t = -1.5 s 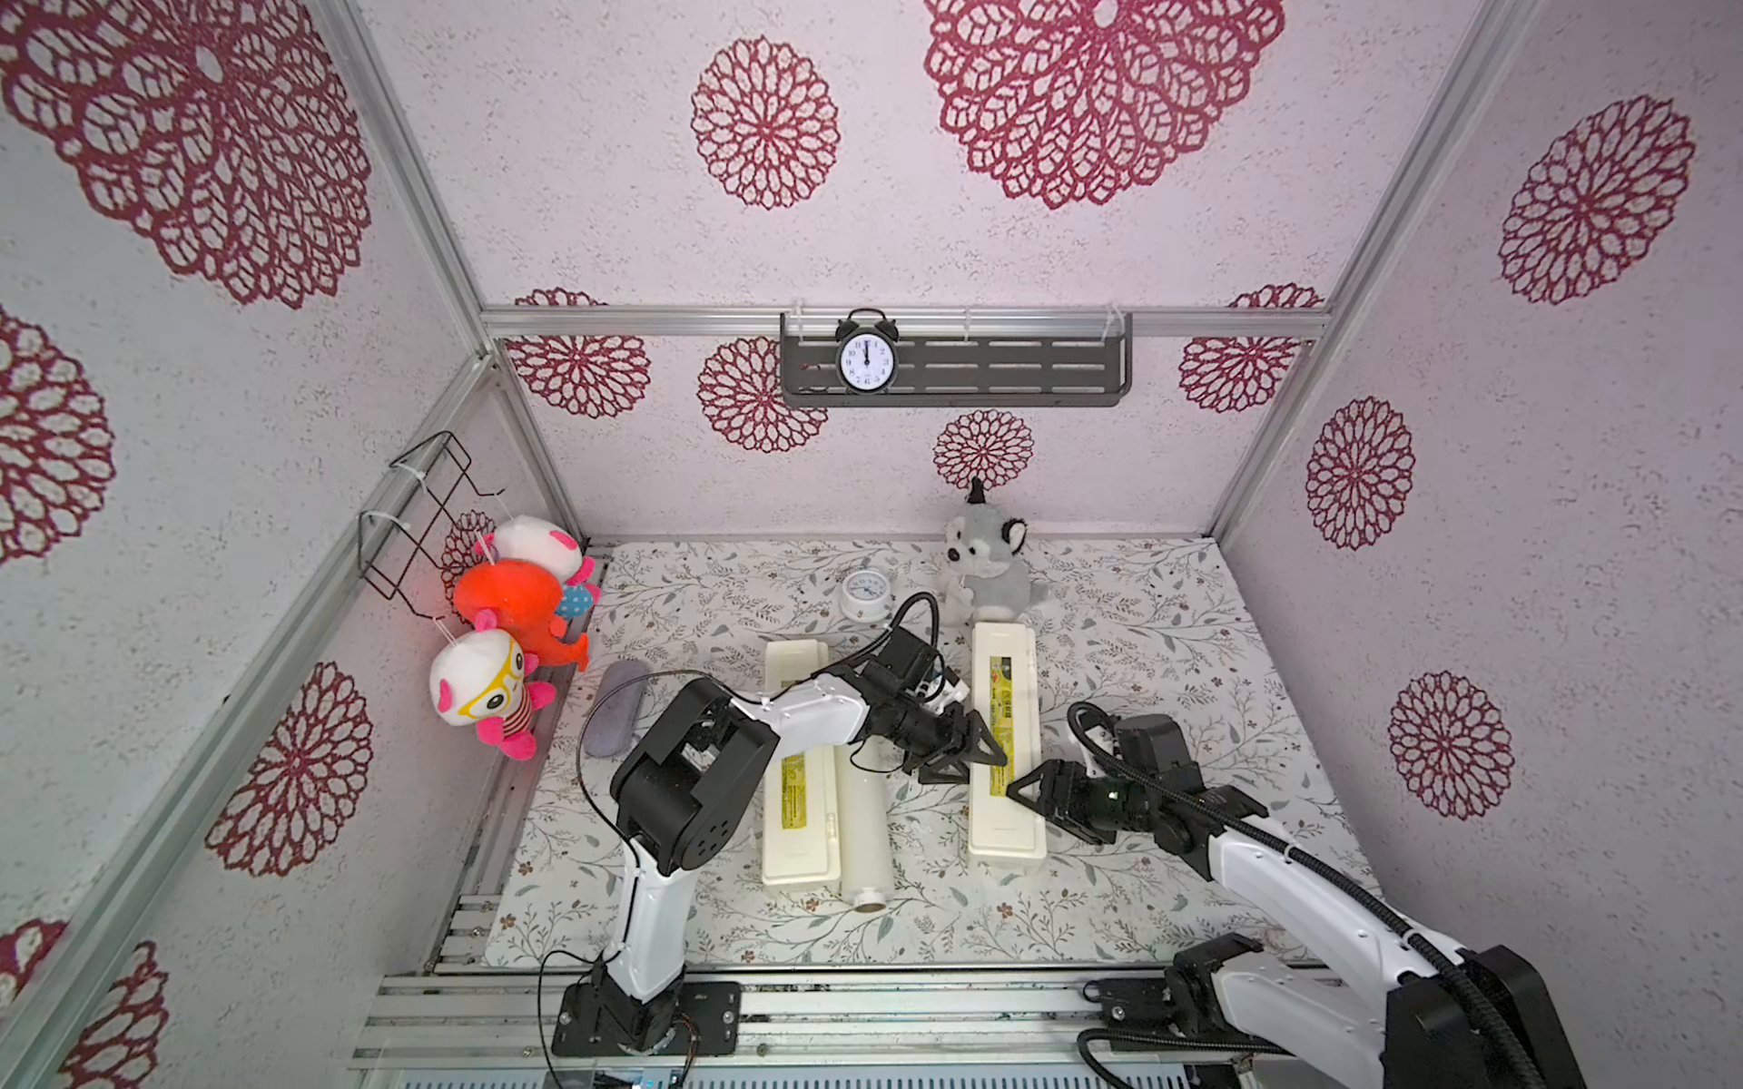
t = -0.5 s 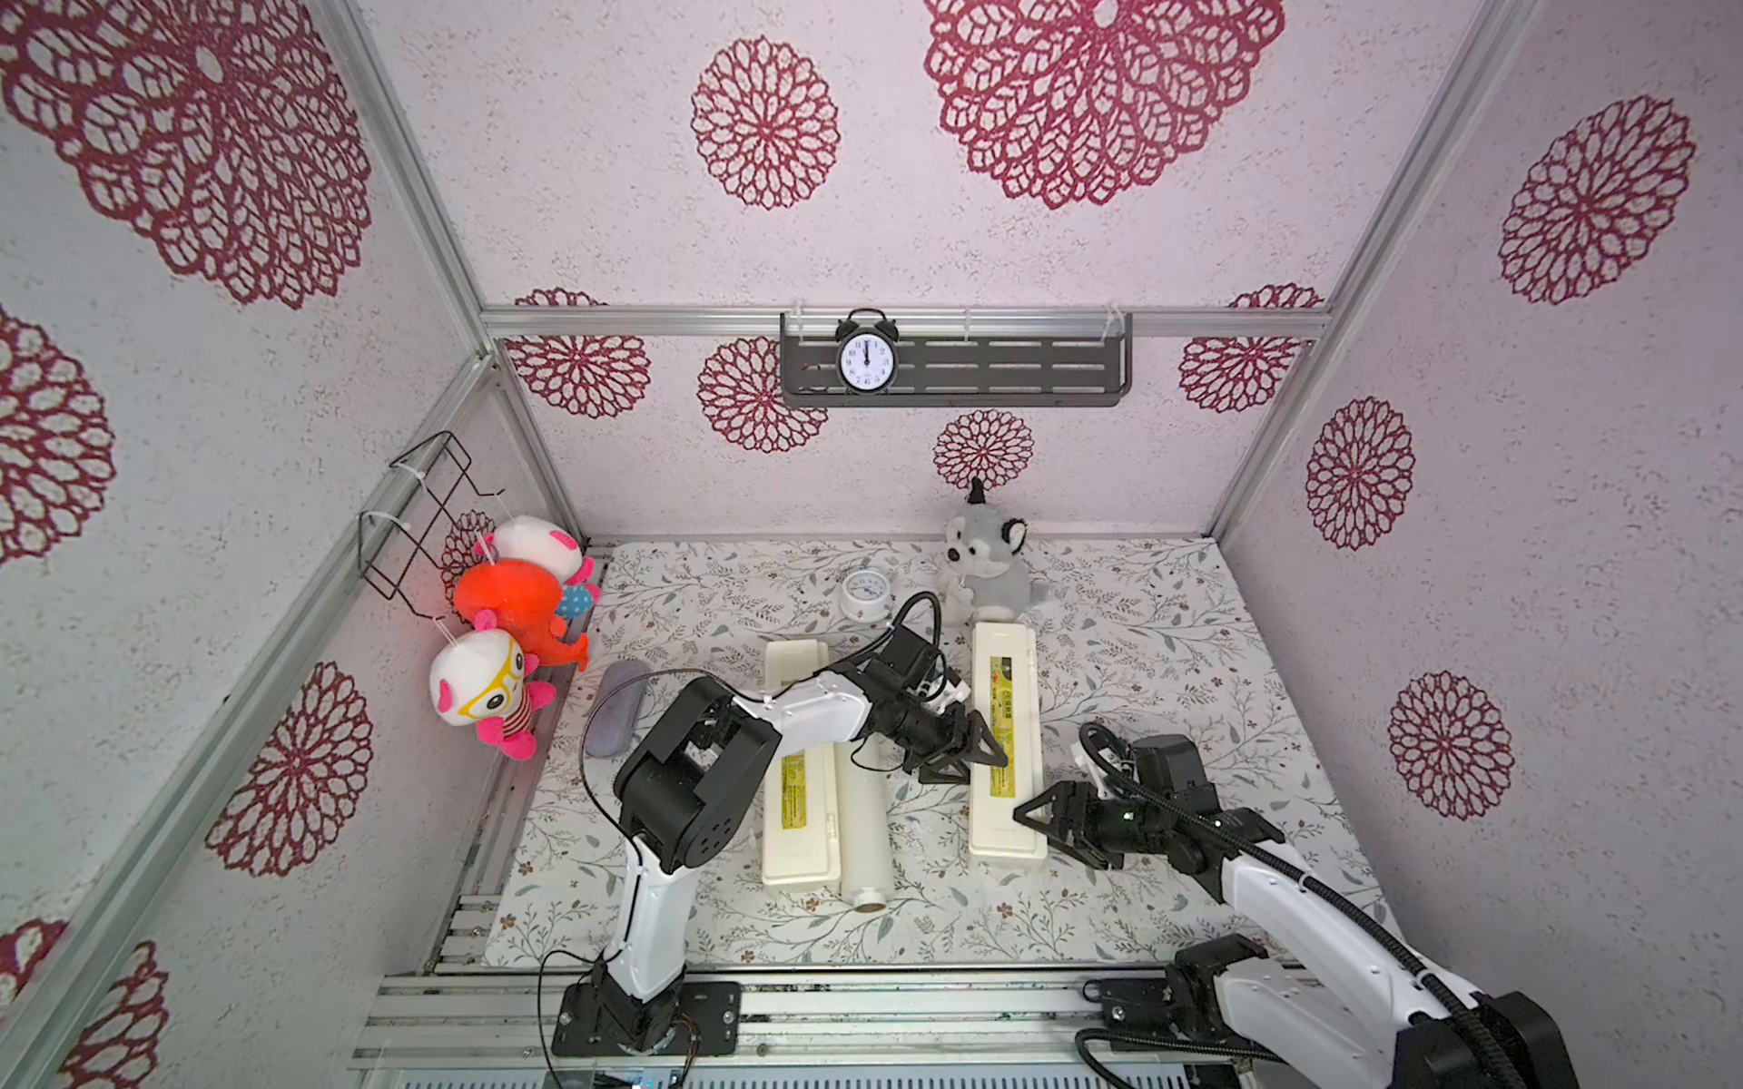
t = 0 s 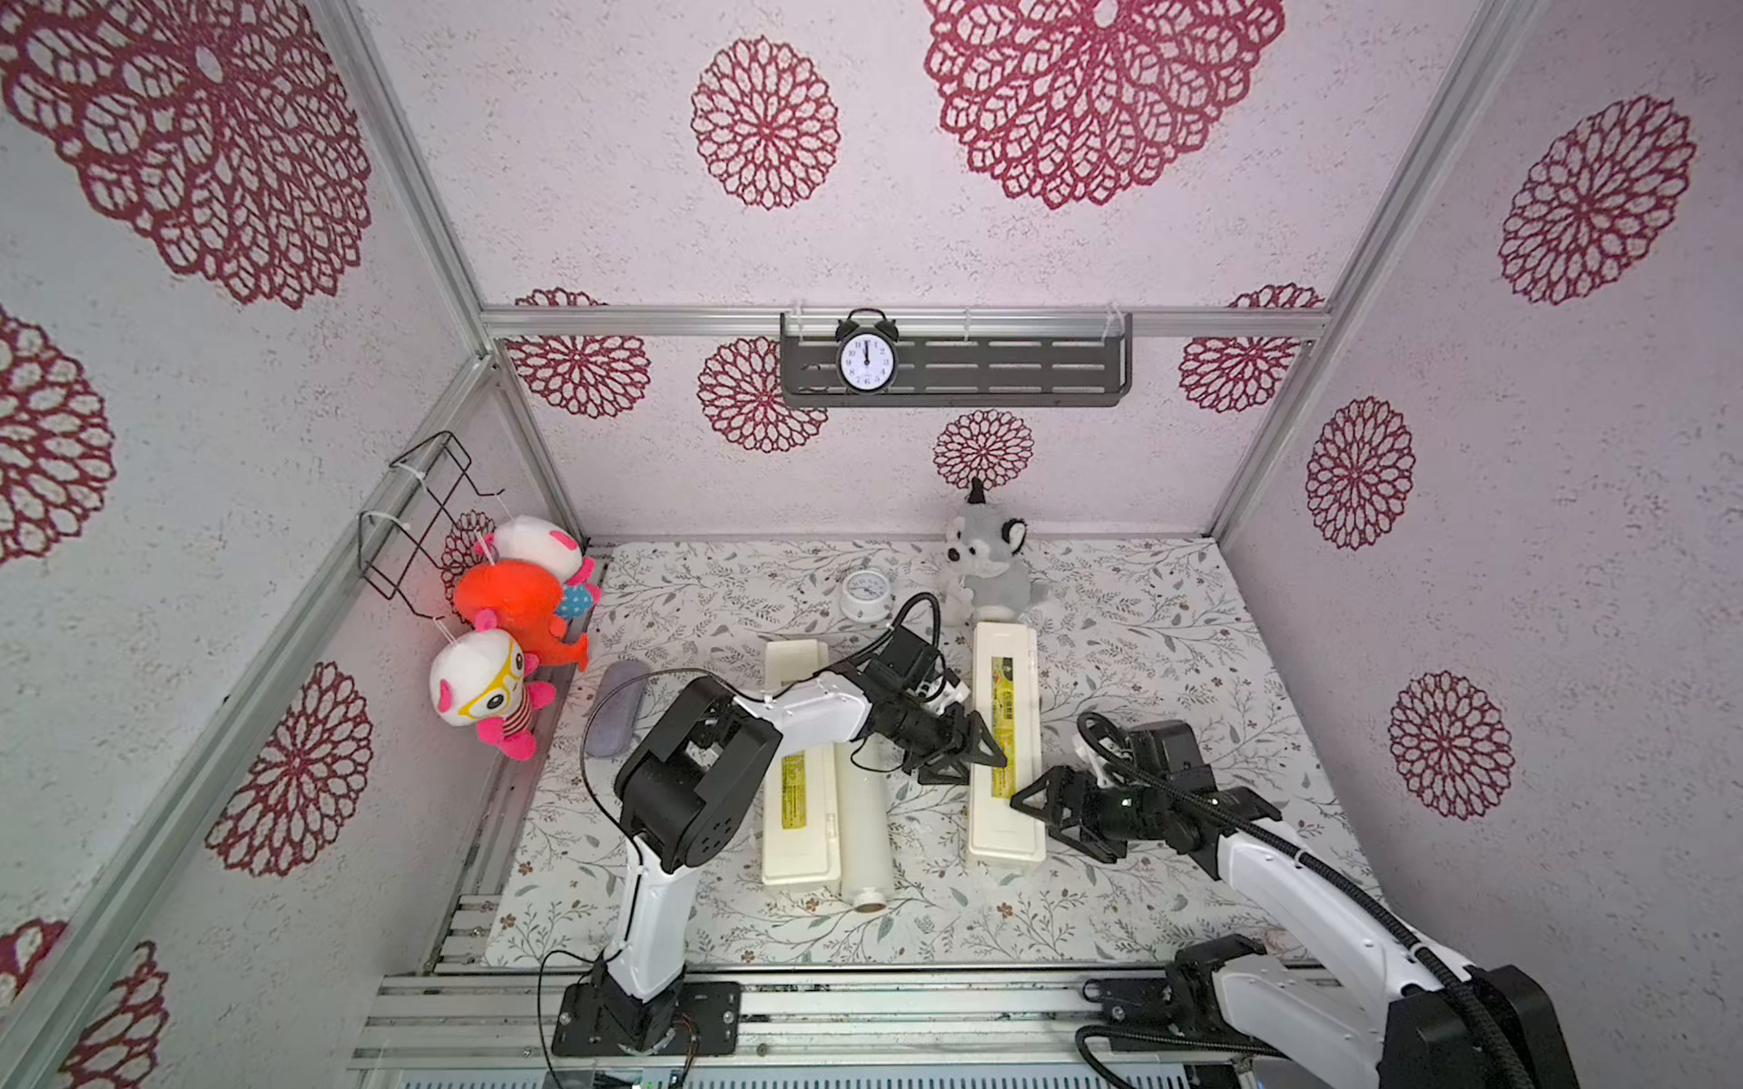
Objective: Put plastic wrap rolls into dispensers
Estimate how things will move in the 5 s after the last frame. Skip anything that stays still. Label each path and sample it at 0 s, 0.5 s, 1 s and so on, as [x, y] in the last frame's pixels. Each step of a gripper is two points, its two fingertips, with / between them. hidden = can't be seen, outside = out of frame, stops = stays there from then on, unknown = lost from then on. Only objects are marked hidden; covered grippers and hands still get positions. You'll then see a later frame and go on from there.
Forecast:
robot's left gripper: [972, 780]/[1004, 764] [959, 729]/[989, 708] [969, 692]/[996, 671] [976, 690]/[999, 669] [979, 688]/[1005, 666] [979, 687]/[1008, 666] [977, 687]/[1002, 670] [952, 688]/[977, 665] [922, 665]/[946, 641] [924, 671]/[948, 648] [938, 691]/[963, 668]
robot's right gripper: [1012, 804]/[1048, 832] [1036, 727]/[1067, 756] [1024, 673]/[1044, 695] [1025, 666]/[1033, 680] [1018, 671]/[1034, 694] [1017, 660]/[1032, 683] [1010, 664]/[1031, 686] [983, 671]/[1037, 681] [972, 686]/[1034, 690] [969, 684]/[1027, 691] [960, 683]/[1009, 692]

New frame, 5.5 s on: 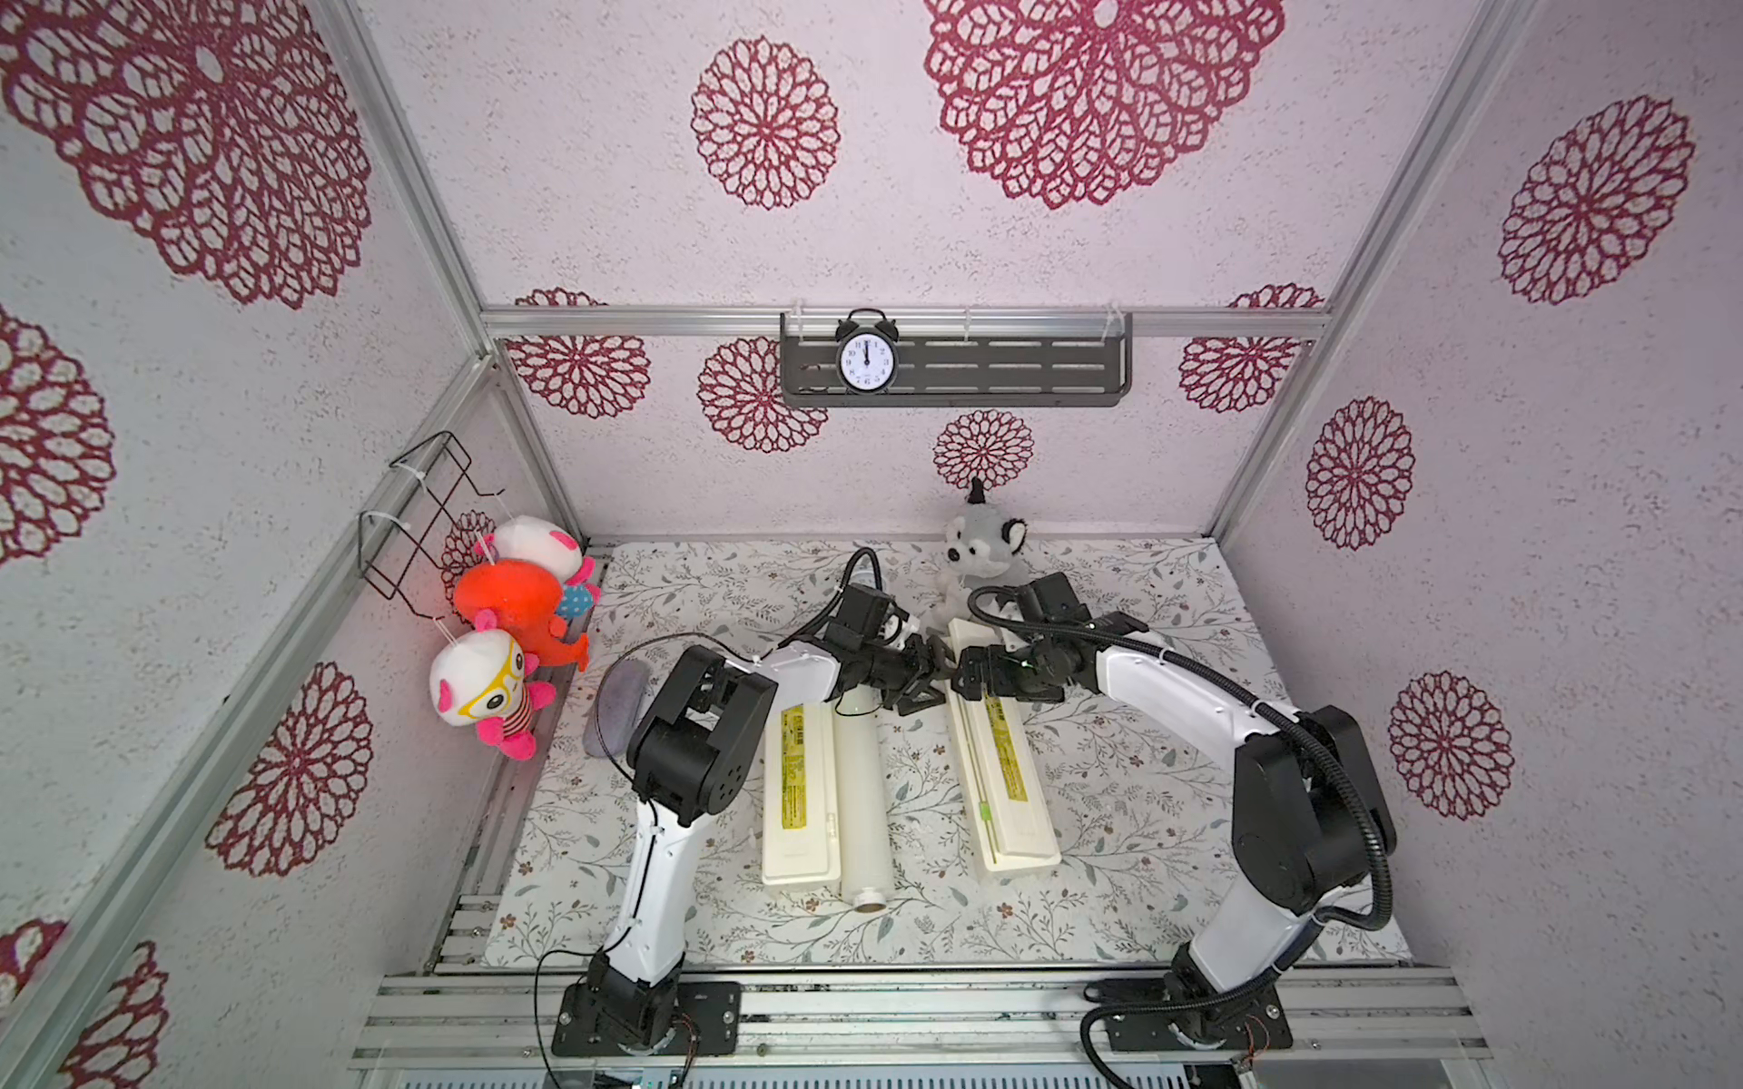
cream dispenser lid with yellow label: [1005, 741] [1017, 738] [1057, 732] [1068, 741] stops
cream dispenser base: [798, 765] [798, 765] [798, 765] [798, 765] [798, 765] [798, 765] [801, 765] [815, 765] [821, 766] [839, 766] [856, 753]
cream dispenser lid with yellow label: [798, 760] [798, 760] [798, 760] [798, 760] [798, 760] [798, 760] [801, 760] [812, 760] [819, 760] [838, 761] [864, 746]
white plastic wrap roll: [861, 787] [861, 787] [861, 787] [861, 787] [861, 787] [861, 787] [866, 786] [897, 784] [935, 781] stops
robot's left gripper: [947, 698]/[973, 671] [951, 694]/[976, 667] [952, 687]/[978, 661] [926, 653]/[960, 630] [789, 694]/[823, 667] [717, 761]/[743, 729] [740, 786]/[763, 754] [752, 793]/[776, 759] [747, 786]/[771, 752] [763, 783]/[787, 750] [735, 774]/[759, 735]
robot's right gripper: [953, 686]/[1011, 689] [966, 709]/[1028, 702] [1039, 692]/[1098, 706] [1011, 681]/[1074, 685] [886, 688]/[944, 683] [808, 701]/[866, 692] [774, 723]/[832, 709] [774, 714]/[832, 689] [772, 712]/[831, 690] [781, 721]/[841, 697] [805, 731]/[856, 712]

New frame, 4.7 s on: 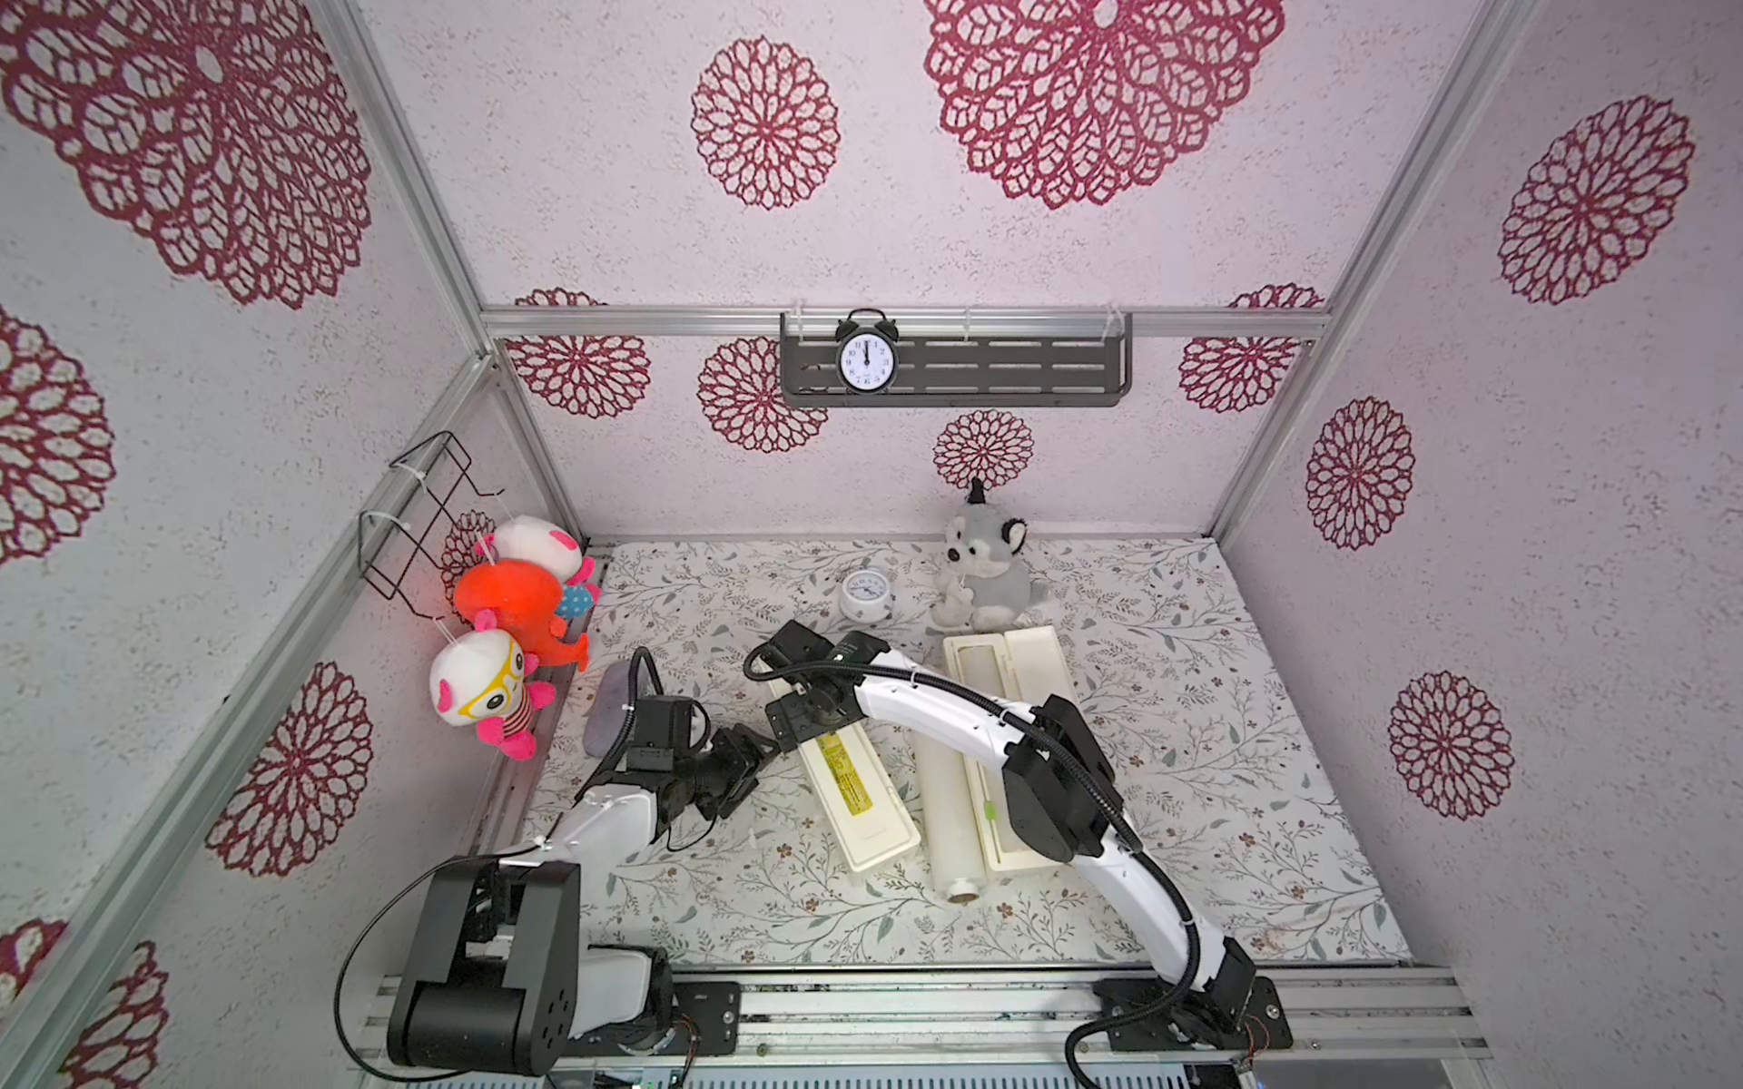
cream dispenser base: [847, 765] [862, 745] [871, 726] [871, 709] [863, 696] [858, 699] [850, 692] [850, 698] [845, 705] [832, 706] [822, 707]
cream dispenser lid with yellow label: [844, 760] [877, 737] [895, 718] [891, 703] [882, 689] [877, 690] [874, 683] [876, 688] [879, 690] [886, 687] [834, 724]
robot's left gripper: [756, 781]/[780, 747] [731, 759]/[761, 711] [761, 649]/[779, 621] [786, 620]/[805, 605] [796, 610]/[806, 592] [798, 619]/[816, 599] [805, 606]/[815, 583] [811, 614]/[816, 592] [814, 630]/[819, 606] [801, 627]/[799, 600] [783, 643]/[790, 615]
robot's right gripper: [789, 730]/[848, 704] [813, 723]/[863, 712] [833, 669]/[868, 672] [831, 663]/[853, 672] [826, 655]/[844, 665] [823, 653]/[844, 669] [820, 644]/[839, 663] [821, 649]/[831, 669] [821, 661]/[835, 678] [843, 640]/[850, 661] [862, 656]/[893, 667]

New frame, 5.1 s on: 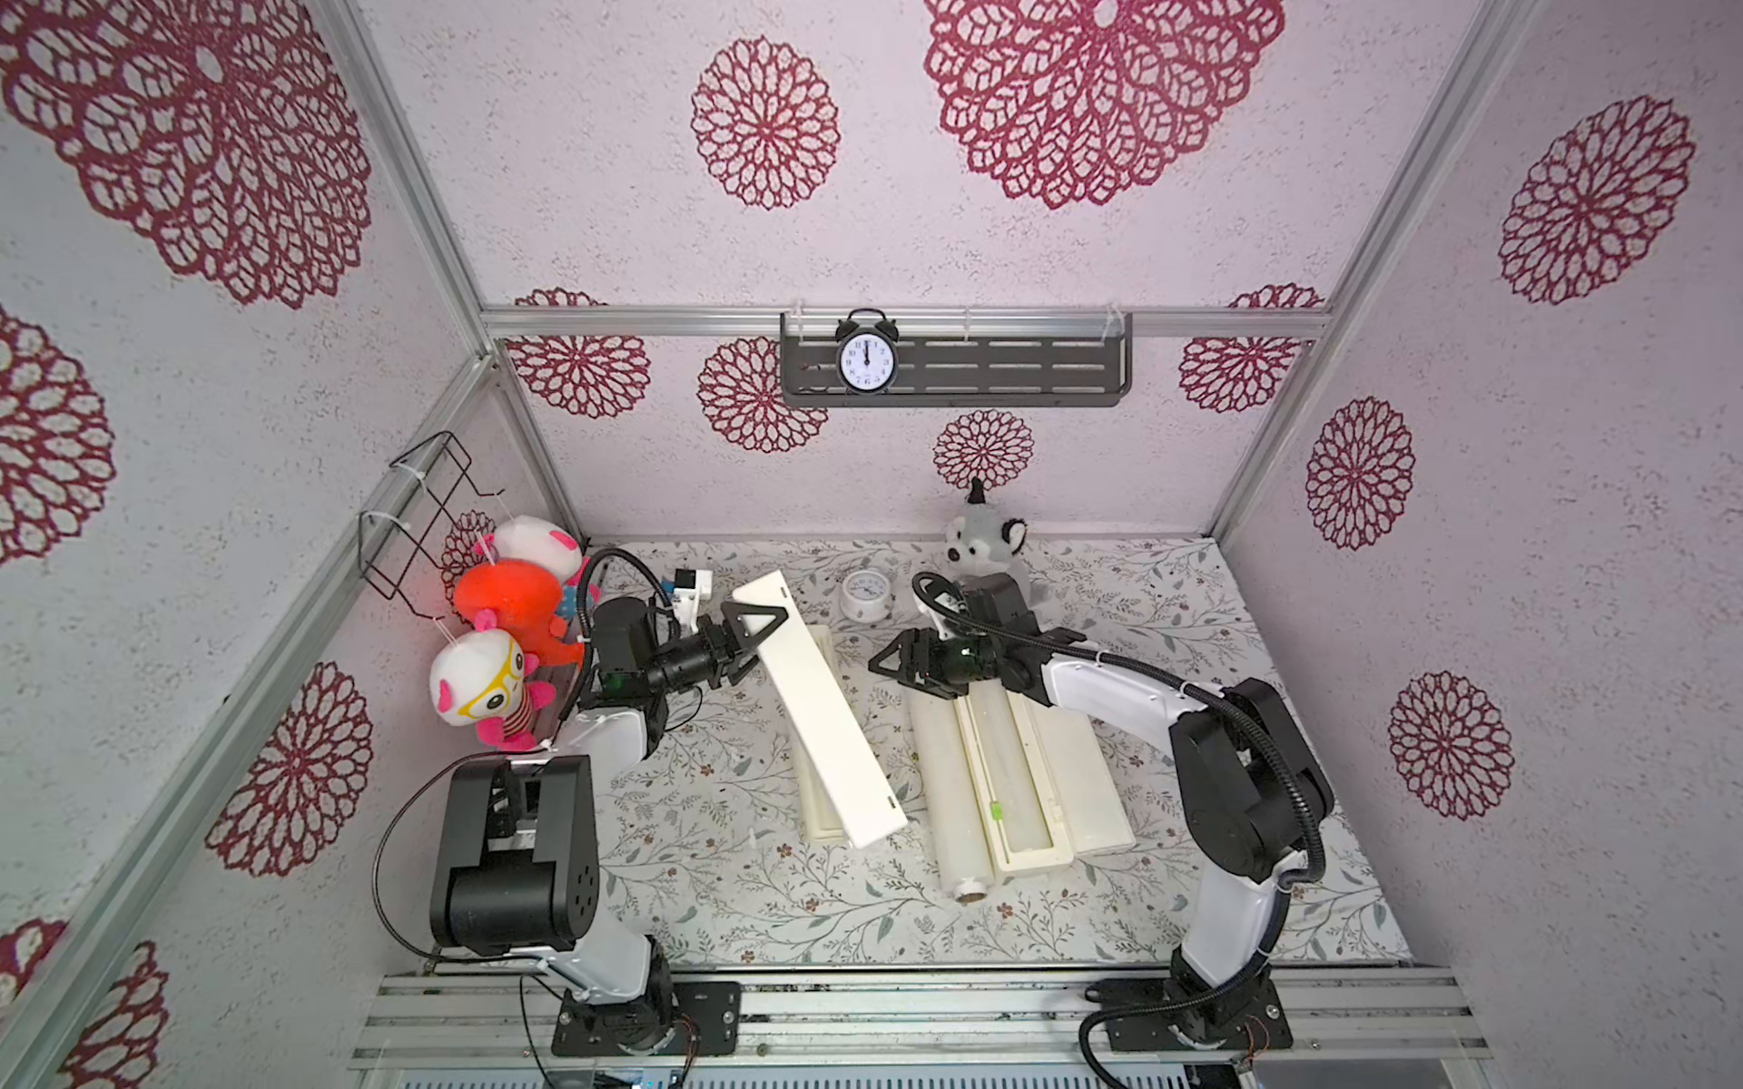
cream dispenser base: [820, 708] [817, 717] [843, 705] [847, 705] [864, 707] [886, 714] [881, 723] stops
cream dispenser lid with yellow label: [814, 738] [761, 735] stops
robot's left gripper: [775, 641]/[785, 615] [769, 656]/[782, 626] [800, 632]/[813, 605] [816, 628]/[827, 602] [782, 614]/[788, 584] [718, 621]/[739, 582] [690, 701]/[733, 664] [692, 738]/[742, 709] stops
robot's right gripper: [869, 666]/[896, 678] [869, 666]/[897, 677] [836, 680]/[856, 688] [822, 692]/[823, 694] [832, 687]/[832, 687] [853, 683]/[855, 684] [841, 705]/[843, 705] [818, 719]/[843, 728] [820, 726]/[860, 731] [848, 702]/[895, 700] [873, 730]/[921, 726]

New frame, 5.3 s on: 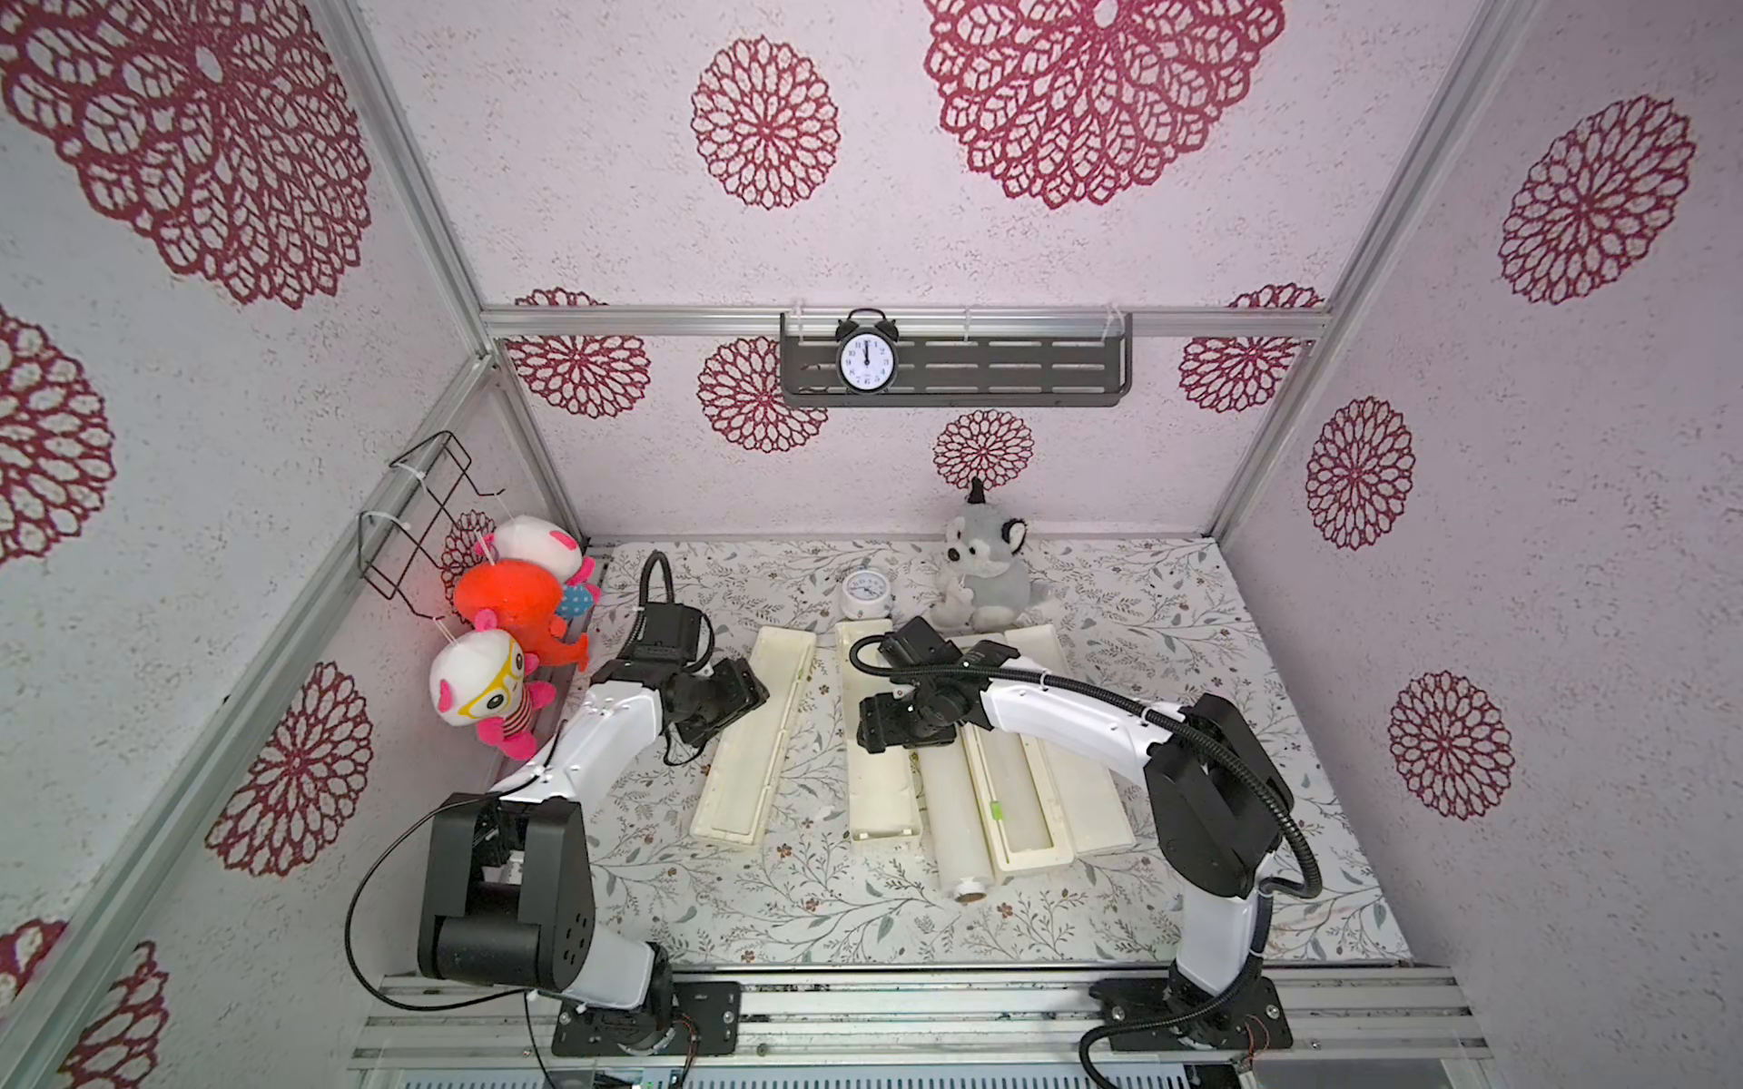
white plastic wrap roll: [948, 779] [948, 779] [948, 779] [930, 783] [929, 781] [931, 767] [931, 738] [891, 699] [879, 717] [871, 734] [880, 744]
robot's left gripper: [729, 721]/[768, 694] [808, 724]/[846, 703] [816, 731]/[847, 718] [822, 727]/[841, 719] [825, 738]/[836, 734] [822, 746]/[841, 739] [814, 715]/[849, 702] [764, 726]/[797, 707] [764, 735]/[796, 717] stops
robot's right gripper: [859, 740]/[905, 736] [877, 739]/[924, 734] [911, 746]/[960, 740] [896, 771]/[945, 764] [899, 772]/[942, 770] [908, 761]/[952, 761] [899, 719]/[944, 718] [841, 666]/[883, 667] [832, 701]/[873, 704] [838, 721]/[881, 722] [850, 737]/[893, 737]

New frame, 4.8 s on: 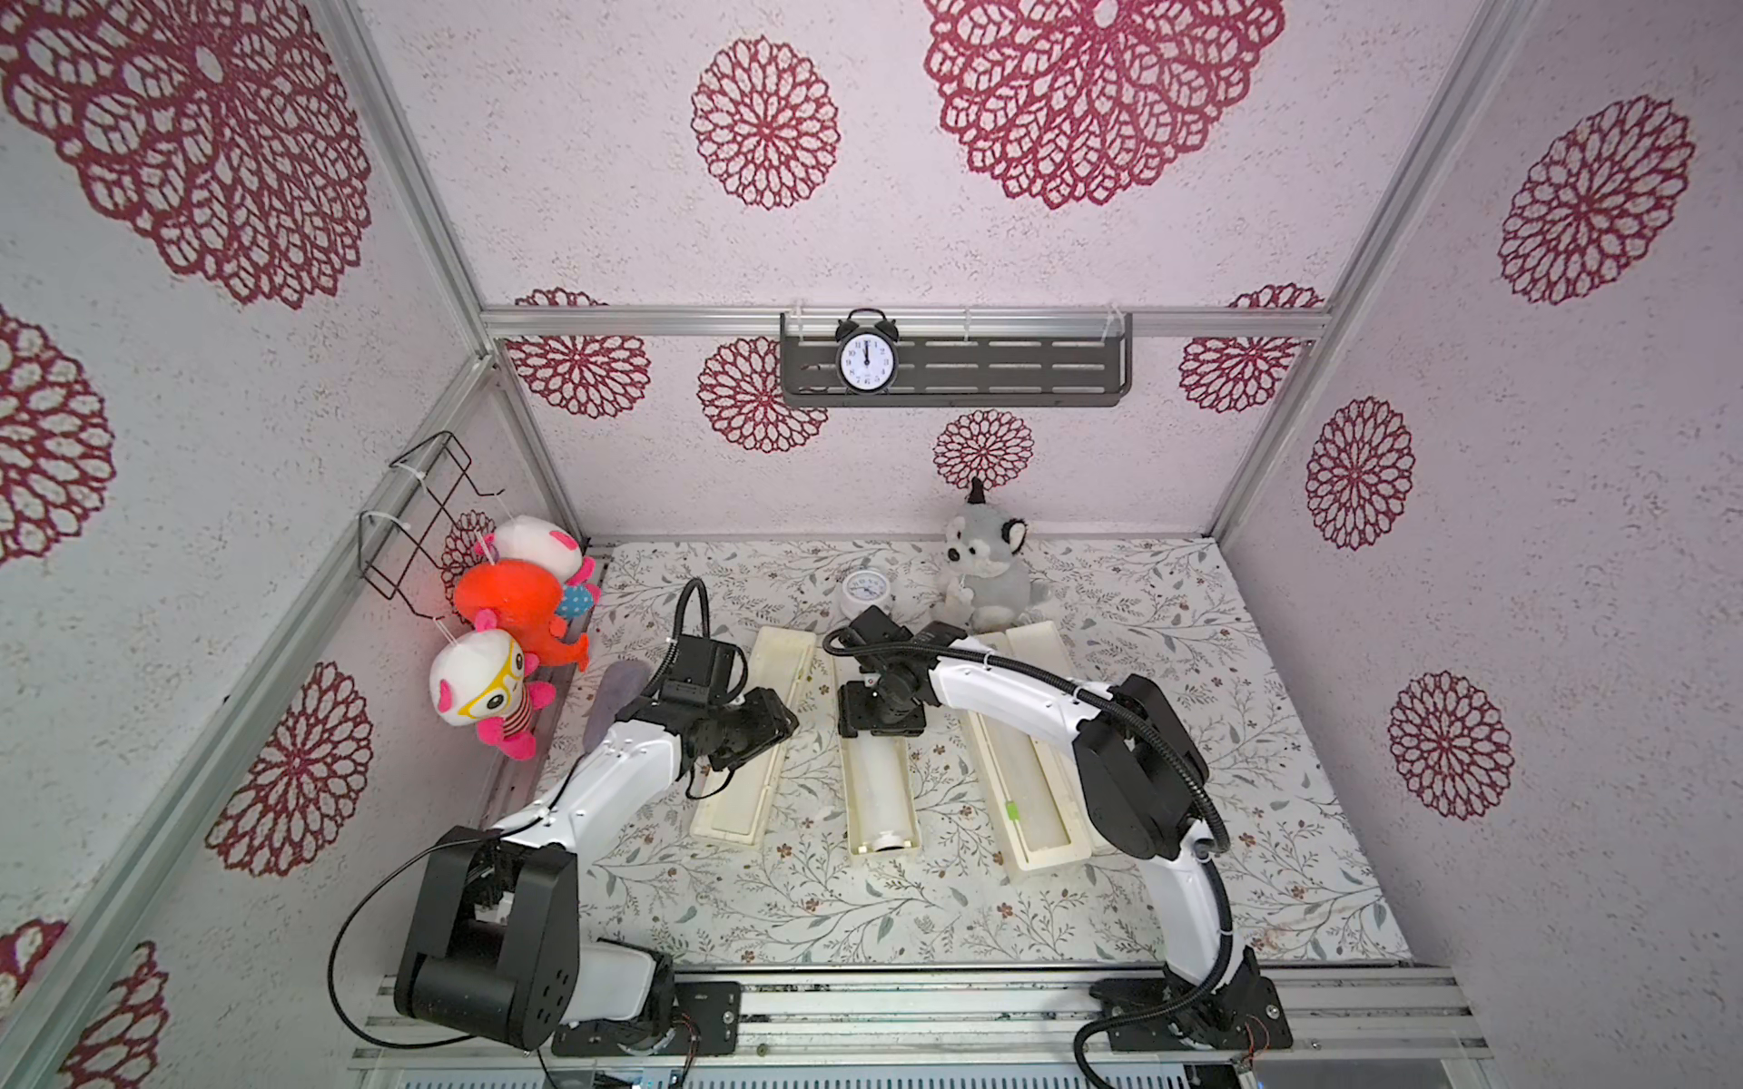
cream dispenser lid with yellow label: [754, 735] [754, 735] [754, 735] [754, 735] [754, 735] [752, 735] [747, 734] [749, 721] [754, 706] [751, 698] [773, 678]
robot's left gripper: [766, 740]/[796, 721] [764, 745]/[794, 726] [741, 743]/[772, 722] [695, 730]/[734, 709] [706, 731]/[746, 718] [707, 733]/[741, 723] [704, 727]/[728, 721] [717, 723]/[720, 723] [734, 691]/[736, 691] [702, 700]/[705, 700] [730, 657]/[732, 656]
robot's right gripper: [844, 727]/[886, 727] [847, 735]/[897, 734] [845, 713]/[901, 708] [854, 665]/[907, 655] [839, 661]/[880, 640] [840, 686]/[877, 666] [836, 685]/[873, 666] [838, 688]/[874, 670] [836, 692]/[873, 676] [829, 683]/[865, 673] [784, 684]/[810, 677]

